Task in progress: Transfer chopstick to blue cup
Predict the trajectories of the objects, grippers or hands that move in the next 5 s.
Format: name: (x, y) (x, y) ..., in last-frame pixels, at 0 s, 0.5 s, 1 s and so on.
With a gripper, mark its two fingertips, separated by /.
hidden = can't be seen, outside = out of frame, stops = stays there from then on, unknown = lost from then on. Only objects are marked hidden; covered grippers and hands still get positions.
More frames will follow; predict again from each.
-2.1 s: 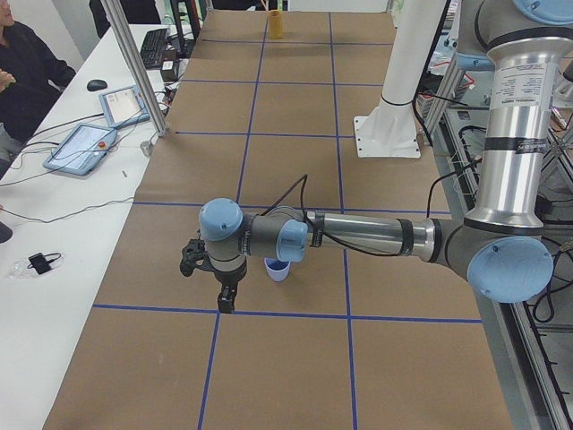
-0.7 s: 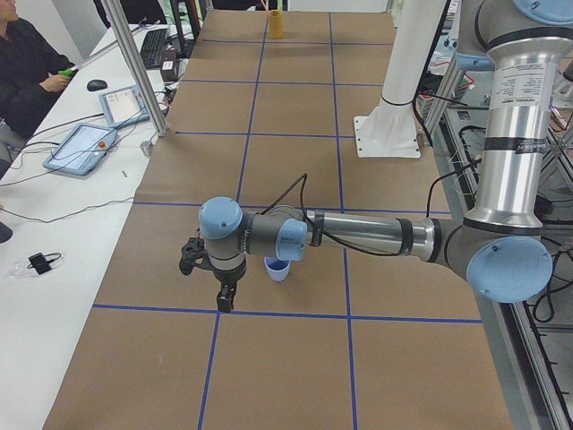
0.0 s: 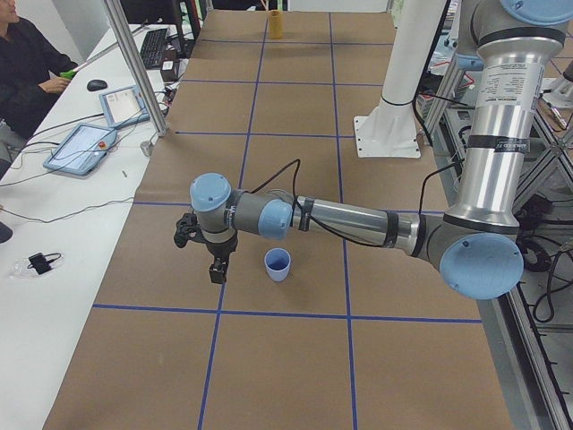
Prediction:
blue cup: (278, 265) (278, 265) (278, 265) (278, 265) (276, 260) (259, 218) (242, 176) (249, 135) (261, 118) (263, 121) (266, 124)
robot's left gripper: (224, 280)/(233, 252) (250, 289)/(255, 260) (266, 286)/(269, 258) (271, 285)/(274, 258) (273, 278)/(275, 265) (271, 255)/(271, 254) (234, 194)/(234, 193) (249, 134)/(248, 133) (269, 117)/(269, 116) (267, 121)/(266, 120) (268, 125)/(268, 124)

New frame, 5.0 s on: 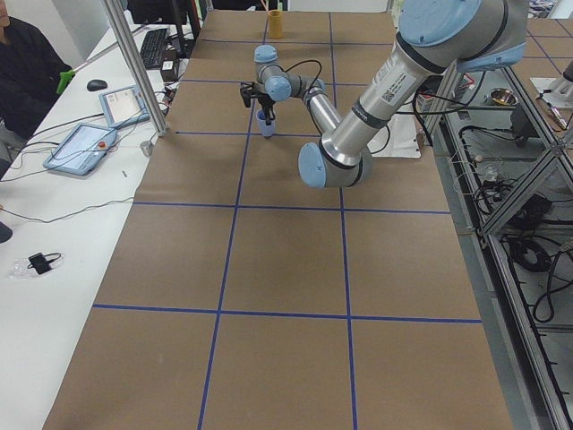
robot's left gripper: (268, 125)/(268, 124) (269, 127)/(265, 117) (264, 124)/(260, 108) (257, 124)/(254, 107) (254, 126)/(251, 109) stops
robot's right gripper: (282, 3)/outside (282, 3)/outside (284, 2)/outside outside outside (265, 6)/outside (264, 9)/(265, 3) (265, 9)/(266, 5) (266, 8)/(266, 7) stops

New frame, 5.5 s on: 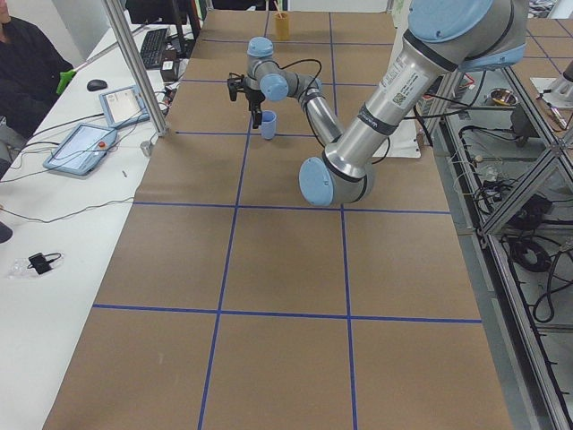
pink chopstick: (279, 13) hidden hidden hidden (237, 26) (242, 42) (251, 63) (262, 85) (269, 103) (264, 107) (261, 109)
robot's left gripper: (255, 128)/(251, 112) (255, 129)/(251, 113) (255, 130)/(251, 114) (243, 137)/(241, 120) (208, 172)/(213, 151) (177, 219)/(188, 195) (171, 236)/(182, 210) (171, 240)/(182, 214) stops
robot's right gripper: (275, 1)/(275, 0) outside outside outside (233, 0)/outside (237, 22)/(237, 22) (249, 49)/(250, 49) (261, 73)/(261, 72) (266, 85)/(266, 84) (266, 86)/(265, 78) (252, 57)/(252, 48)

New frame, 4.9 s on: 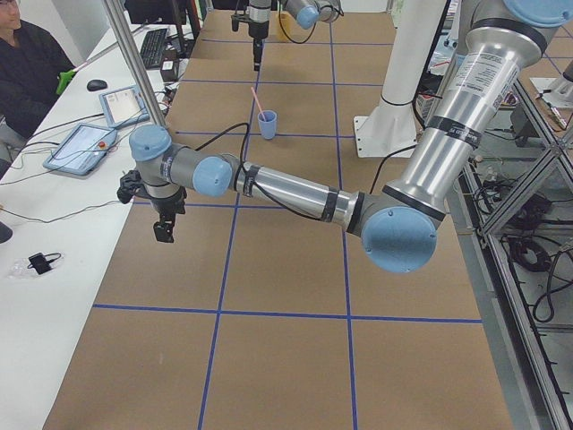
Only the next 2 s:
robot's left gripper: (170, 241)/(181, 215) (177, 248)/(189, 222) (199, 279)/(209, 251) (214, 301)/(223, 271) (220, 313)/(228, 282)
robot's right gripper: (256, 70)/(256, 60) (251, 28)/(252, 20) (268, 12)/(269, 5) (274, 19)/(276, 11) (276, 19)/(277, 11)

